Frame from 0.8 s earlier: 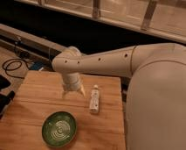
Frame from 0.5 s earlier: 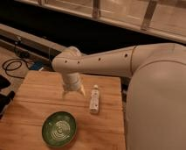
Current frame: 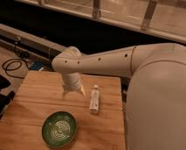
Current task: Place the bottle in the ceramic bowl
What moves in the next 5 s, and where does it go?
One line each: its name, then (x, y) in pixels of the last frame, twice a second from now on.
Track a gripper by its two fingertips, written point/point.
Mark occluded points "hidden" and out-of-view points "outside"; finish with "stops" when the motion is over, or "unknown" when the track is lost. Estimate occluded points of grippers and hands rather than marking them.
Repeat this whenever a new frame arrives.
robot's right gripper: (66, 98)/(84, 96) (66, 98)/(84, 96) (66, 98)/(84, 96) (67, 97)/(85, 96) (82, 87)/(100, 88) (87, 86)/(104, 88) (85, 90)/(101, 91) (89, 97)/(104, 99) (90, 100)/(104, 103) (93, 101)/(99, 102) (94, 101)/(95, 101)

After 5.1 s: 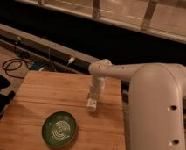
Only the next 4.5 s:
clear plastic bottle: (93, 98) (86, 92) (78, 92) (74, 97) (72, 103) (66, 120) (64, 126) (62, 129) (63, 130) (63, 133)
robot's right gripper: (94, 100)/(95, 100) (87, 91)/(89, 91) (76, 95)/(78, 95) (75, 98)/(76, 98) (73, 101)/(75, 101) (68, 120)/(69, 120) (63, 129)/(64, 129) (57, 132)/(70, 128) (51, 132)/(74, 125) (51, 132)/(74, 125)

